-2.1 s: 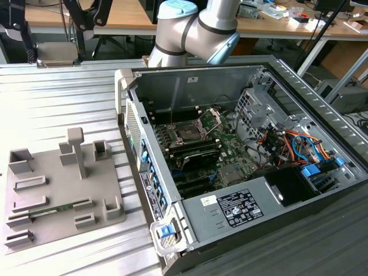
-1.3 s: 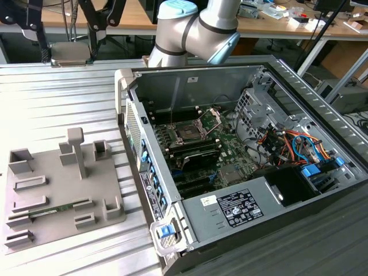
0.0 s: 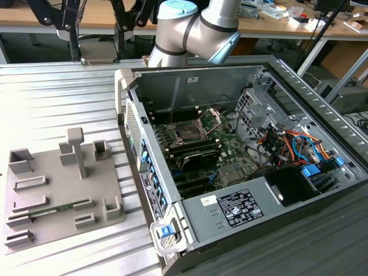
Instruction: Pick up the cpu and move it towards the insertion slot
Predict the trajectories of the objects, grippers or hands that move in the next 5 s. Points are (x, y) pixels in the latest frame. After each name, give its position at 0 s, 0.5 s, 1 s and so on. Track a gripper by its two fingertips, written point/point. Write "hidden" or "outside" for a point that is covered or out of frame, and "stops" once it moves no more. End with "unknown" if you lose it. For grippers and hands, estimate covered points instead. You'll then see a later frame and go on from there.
square silver CPU: (98, 53) (107, 52) (117, 52) (128, 52) (138, 52) (148, 52) (157, 52) (165, 52) (172, 52) (176, 52) (180, 53)
gripper: (118, 59)/(83, 62) (127, 59)/(92, 61) (135, 58)/(100, 61) (145, 58)/(112, 60) (153, 57)/(122, 59) (162, 57)/(131, 59) (171, 56)/(141, 58) (180, 56)/(151, 58) (185, 56)/(157, 58) (190, 56)/(162, 58) (192, 56)/(164, 58)

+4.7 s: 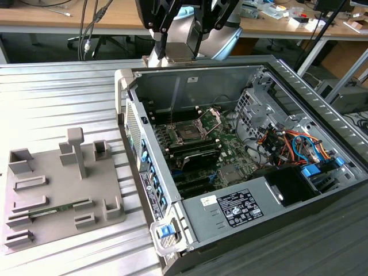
square silver CPU: (178, 52) (181, 53) (184, 53) (187, 53) (191, 53) (195, 54) (202, 54) (209, 55) (214, 57) (218, 58) (222, 61)
gripper: (191, 56)/(163, 58) (193, 56)/(166, 58) (196, 56)/(169, 58) (199, 56)/(172, 58) (201, 56)/(175, 58) (206, 56)/(180, 58) (213, 56)/(188, 57) (218, 57)/(194, 59) (224, 58)/(200, 60) (227, 59)/(204, 61) (231, 62)/(209, 64)

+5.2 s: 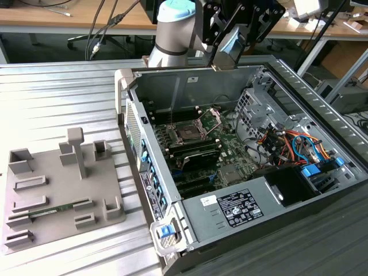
square silver CPU: (223, 62) (228, 68) (232, 72) (235, 73) (237, 75) (238, 77) (239, 78) (240, 80) (240, 81) (239, 82) (237, 82)
gripper: (232, 63)/(210, 65) (238, 70)/(217, 72) (239, 72)/(219, 74) (242, 73)/(222, 75) (243, 75)/(224, 77) (245, 76)/(226, 79) (246, 78)/(228, 80) (247, 79)/(229, 81) (246, 81)/(229, 83) (244, 82)/(227, 84) (242, 82)/(226, 84)

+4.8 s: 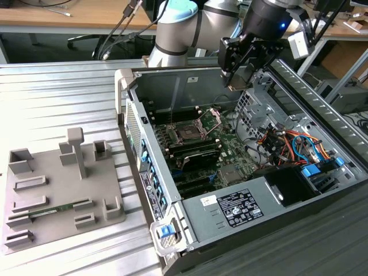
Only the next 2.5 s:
square silver CPU: (237, 82) (236, 83) (233, 84) (230, 86) (228, 88) (225, 90)
gripper: (243, 82)/(227, 84) (241, 83)/(224, 85) (238, 84)/(222, 86) (236, 85)/(220, 88) (232, 88)/(217, 90) (231, 89)/(216, 92)

